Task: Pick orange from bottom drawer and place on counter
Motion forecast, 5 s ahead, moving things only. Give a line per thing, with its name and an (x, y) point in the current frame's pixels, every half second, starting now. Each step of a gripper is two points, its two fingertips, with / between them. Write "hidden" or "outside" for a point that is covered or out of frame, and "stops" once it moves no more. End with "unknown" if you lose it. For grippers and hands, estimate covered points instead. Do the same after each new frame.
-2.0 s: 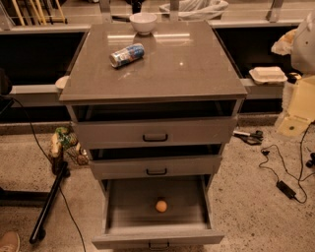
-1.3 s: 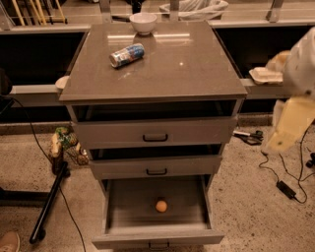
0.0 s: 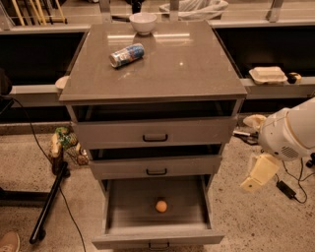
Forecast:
robot gripper: (244, 121)/(244, 188) (225, 141)/(224, 202) (209, 157)/(206, 213) (198, 169)/(194, 221) (199, 173)/(194, 223) (201, 177)/(196, 225) (204, 185)/(199, 228) (199, 189)/(195, 228) (196, 191)/(193, 229) (191, 192)/(188, 228) (182, 192)/(176, 227)

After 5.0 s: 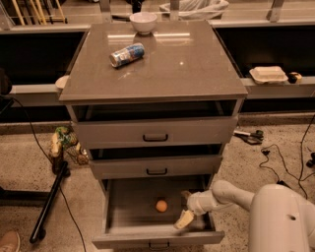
orange: (161, 206) (161, 206) (161, 206) (161, 206) (161, 206) (161, 206) (161, 206) (162, 206) (162, 207) (163, 206) (166, 199)
robot gripper: (182, 192)/(176, 227) (177, 193)/(169, 226) (175, 192)/(165, 224) (171, 192)/(160, 224) (165, 195)/(157, 220) (161, 199)/(157, 214) (159, 198)/(157, 213) (159, 199)/(158, 213) (159, 199)/(159, 214) (159, 198)/(160, 213) (162, 191)/(162, 207)

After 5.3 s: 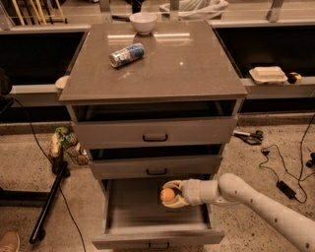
orange: (168, 195) (164, 201) (165, 197) (171, 183) (179, 166) (182, 157) (191, 136) (195, 122) (199, 109) (203, 83) (201, 65)
robot gripper: (163, 187)/(163, 203) (159, 192)/(159, 210) (160, 188)/(160, 206) (166, 174)/(166, 193) (173, 157)/(173, 176) (176, 147)/(176, 167) (185, 125)/(185, 145) (189, 111)/(188, 132) (193, 97)/(192, 119) (197, 72)/(195, 93) (197, 55)/(192, 75)

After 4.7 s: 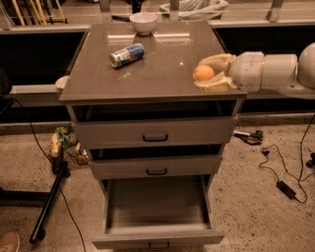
orange: (204, 74) (201, 65) (200, 62) (190, 51) (180, 40) (171, 43) (164, 46) (162, 47) (160, 49) (162, 53) (165, 56)
robot gripper: (199, 64)/(195, 84) (197, 54)/(192, 74) (195, 52)/(191, 71) (186, 43)/(181, 59) (177, 33)/(171, 47) (170, 37)/(163, 50) (164, 39)/(157, 52) (161, 41)/(154, 53) (160, 42)/(153, 54) (163, 43)/(149, 59) (170, 39)/(149, 59)

